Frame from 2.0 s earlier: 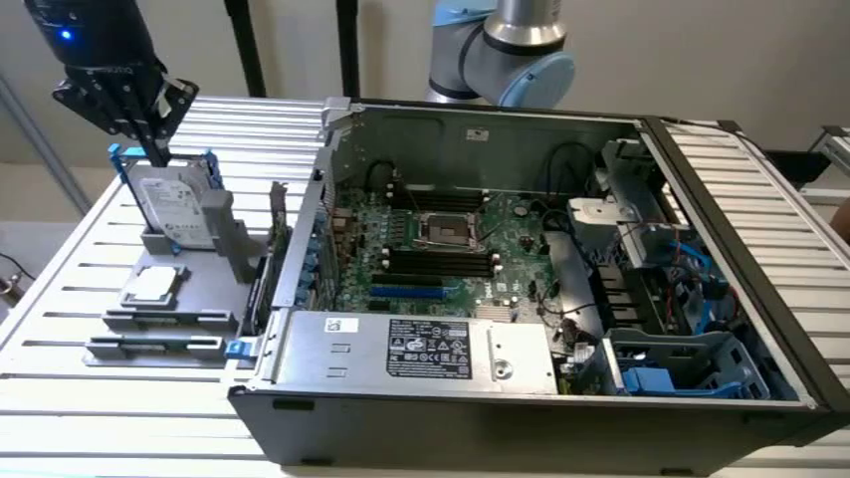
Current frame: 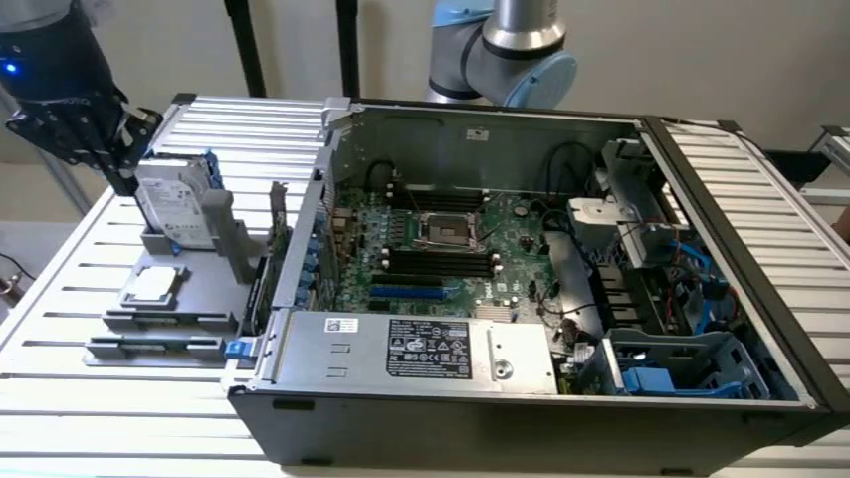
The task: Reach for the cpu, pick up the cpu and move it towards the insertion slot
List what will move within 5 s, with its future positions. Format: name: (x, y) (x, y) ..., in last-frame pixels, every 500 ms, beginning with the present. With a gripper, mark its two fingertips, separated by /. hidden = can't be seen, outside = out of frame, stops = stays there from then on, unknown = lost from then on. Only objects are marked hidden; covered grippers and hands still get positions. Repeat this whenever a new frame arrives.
black two-finger gripper: (124, 194)/(131, 193) (111, 200)/(119, 199) (107, 203)/(117, 201) (100, 202)/(122, 202) (87, 201)/(133, 202) (85, 204)/(139, 205) (85, 208)/(144, 209) (85, 212)/(149, 213) (88, 217)/(152, 218) (91, 223)/(155, 224) (94, 230)/(157, 231)

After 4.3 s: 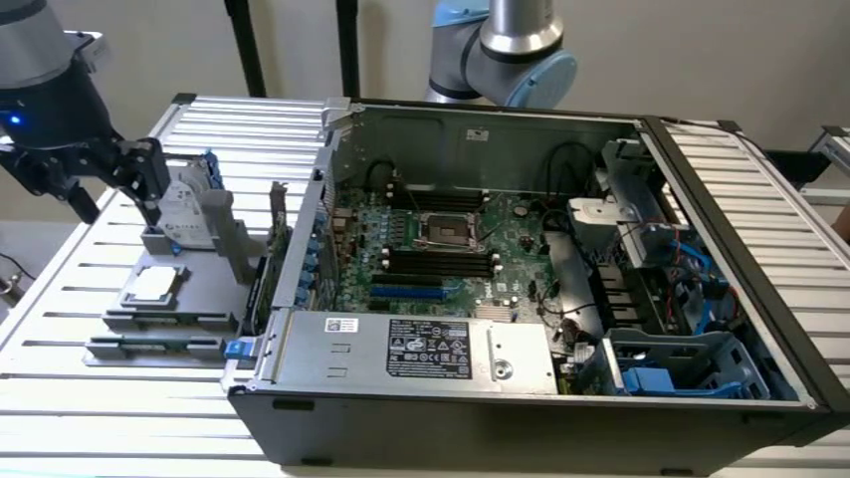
black two-finger gripper: (90, 220)/(154, 222) (93, 227)/(156, 228) (96, 234)/(158, 235) (100, 240)/(161, 242) (102, 247)/(162, 248) (104, 254)/(163, 255) (106, 260)/(165, 262) (110, 265)/(168, 266) (112, 269)/(170, 270) (114, 274)/(171, 275) (116, 275)/(173, 276)

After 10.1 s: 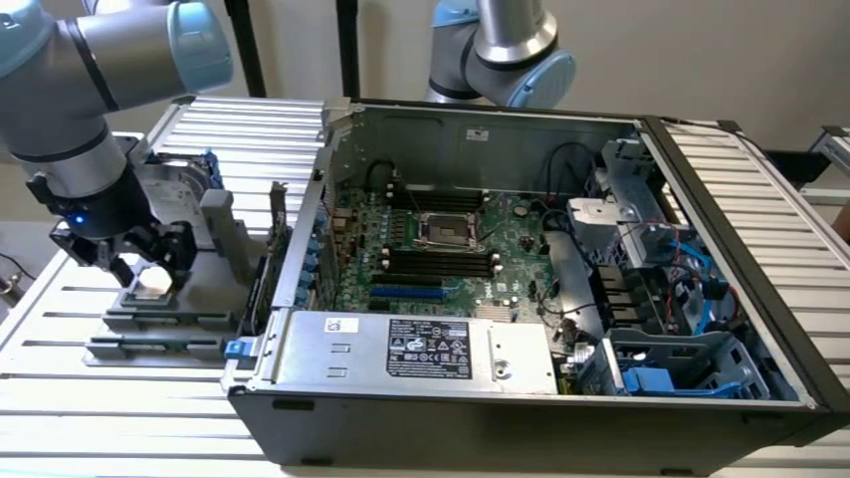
silver square CPU: (153, 284) (153, 284) (153, 284) (153, 284) (155, 284) (153, 281) (150, 275) (146, 269) (143, 264) (139, 255) (136, 240)
black two-finger gripper: (126, 284)/(179, 285) (127, 284)/(180, 285) (130, 285)/(179, 287) (134, 287)/(177, 288) (136, 287)/(177, 288) (135, 283)/(175, 285) (131, 278)/(172, 279) (128, 272)/(168, 273) (124, 266)/(165, 268) (120, 257)/(162, 259) (116, 244)/(160, 245)

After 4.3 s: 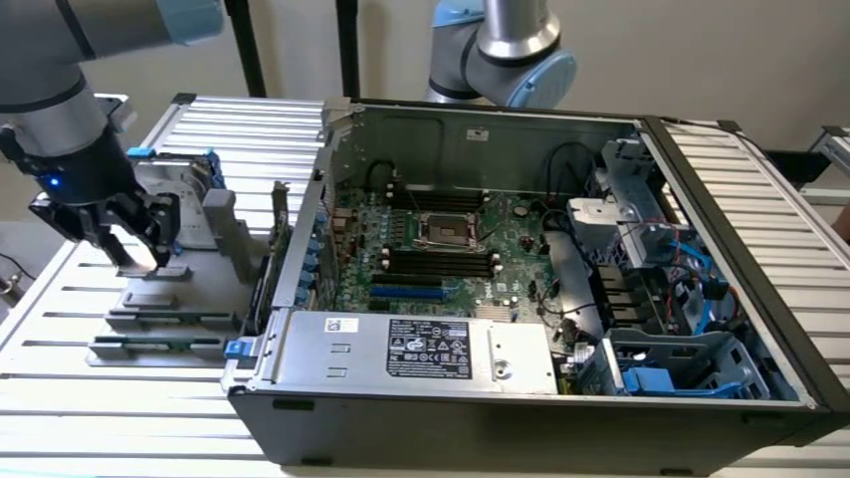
silver square CPU: (141, 260) (137, 246) (134, 232) (131, 218) (137, 205) (145, 192) (160, 182) (178, 177) (196, 173) (216, 170) (236, 167)
black two-finger gripper: (122, 263)/(163, 264) (118, 249)/(161, 251) (114, 236)/(158, 237) (110, 222)/(156, 223) (115, 207)/(163, 209) (123, 193)/(173, 194) (137, 184)/(187, 186) (154, 180)/(205, 183) (172, 177)/(224, 180) (192, 173)/(242, 176) (212, 169)/(262, 172)

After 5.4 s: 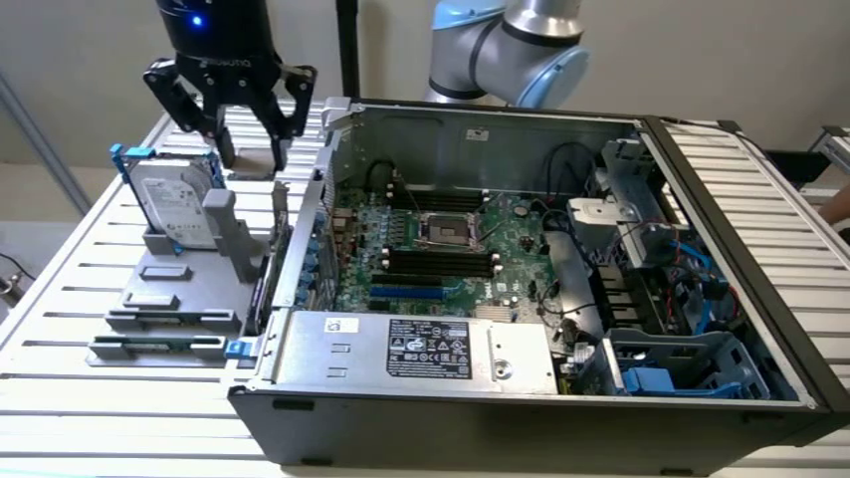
silver square CPU: (252, 165) (276, 161) (299, 160) (323, 158) (345, 156) (367, 155) (386, 153) (401, 149) (417, 145) (431, 141) (441, 138)
black two-finger gripper: (228, 166)/(279, 169) (251, 163)/(303, 166) (274, 163)/(326, 165) (297, 162)/(349, 165) (319, 161)/(370, 164) (341, 160)/(391, 163) (361, 158)/(410, 160) (377, 154)/(425, 156) (392, 150)/(441, 152) (407, 146)/(455, 148) (417, 142)/(465, 145)

